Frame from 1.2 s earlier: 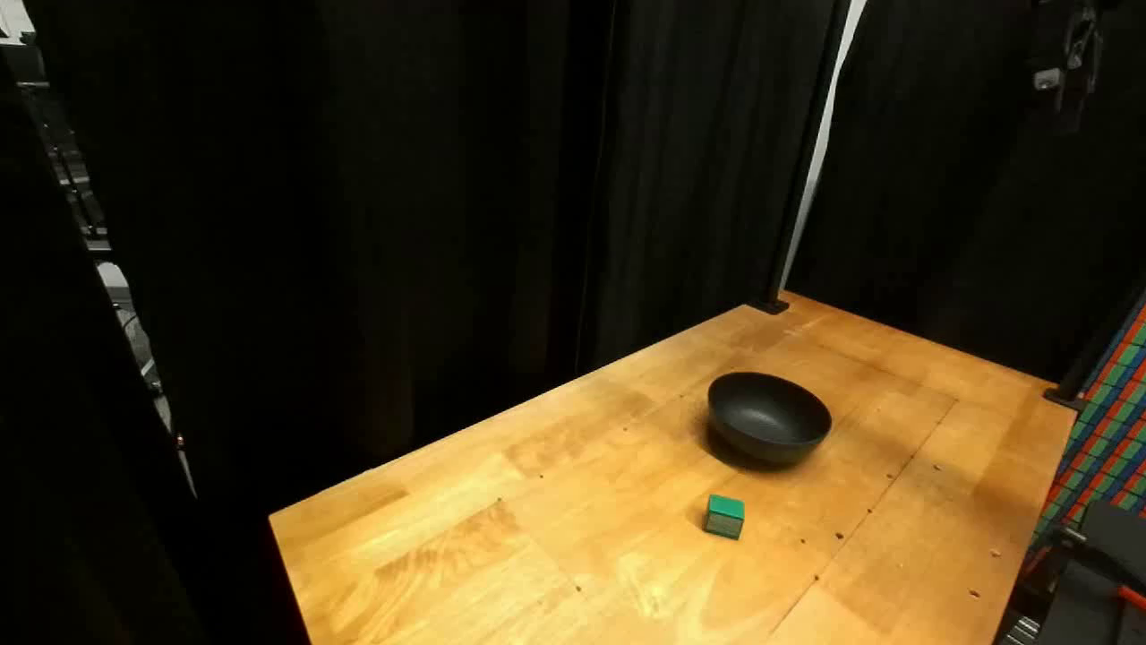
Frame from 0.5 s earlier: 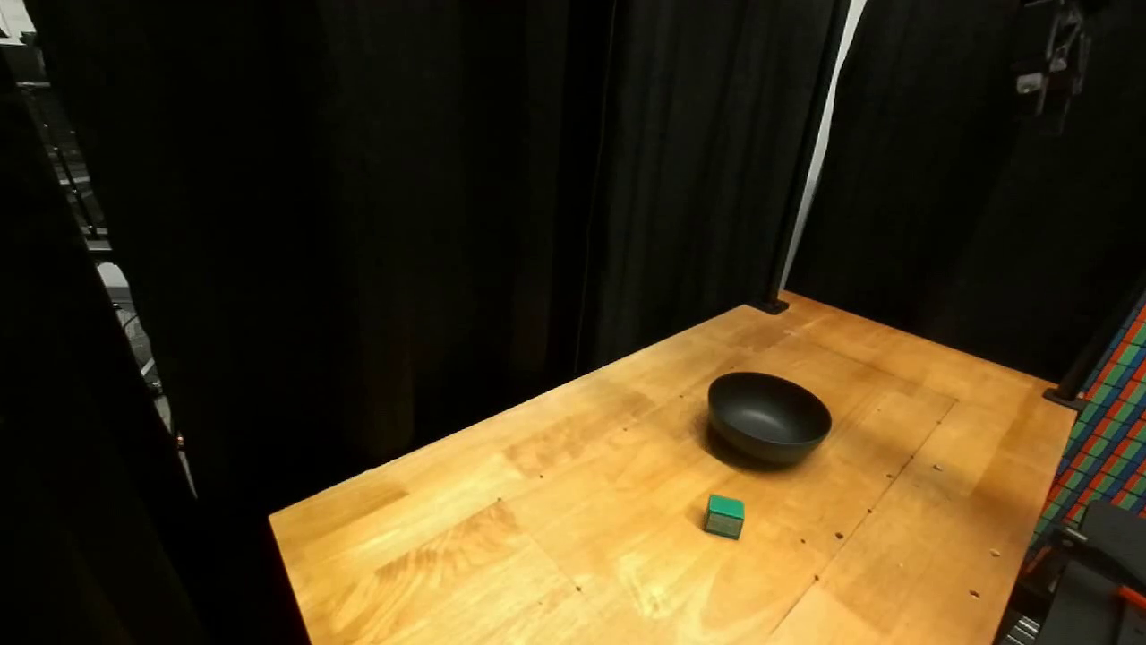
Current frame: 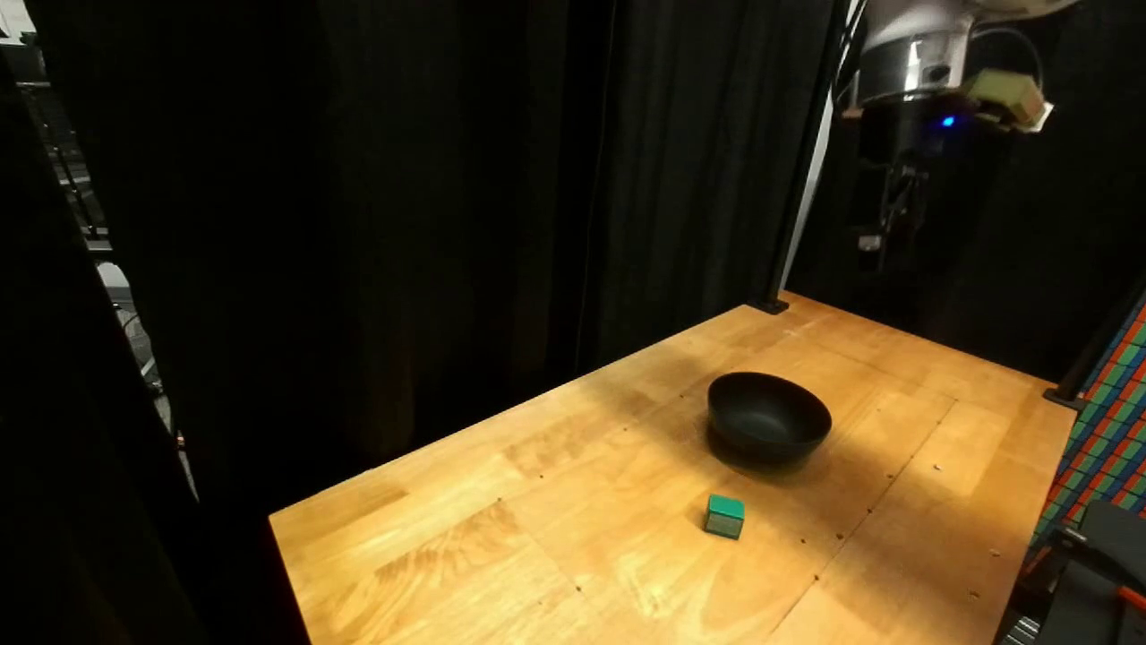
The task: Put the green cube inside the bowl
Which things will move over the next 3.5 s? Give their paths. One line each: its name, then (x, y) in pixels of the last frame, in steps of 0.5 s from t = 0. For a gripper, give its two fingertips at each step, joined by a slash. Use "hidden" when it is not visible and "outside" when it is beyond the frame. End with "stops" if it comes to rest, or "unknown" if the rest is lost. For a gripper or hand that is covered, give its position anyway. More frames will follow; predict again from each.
green cube: (723, 516) (723, 516) (723, 516) (723, 516) (727, 514) (739, 496) (756, 468) (773, 441)
gripper: (896, 268)/(871, 276) (799, 402)/(772, 427) (754, 474)/(722, 502) (742, 487)/(713, 524) (742, 502)/(723, 527) (751, 487)/(740, 500) (771, 370)/(757, 378) (796, 364)/(762, 380)

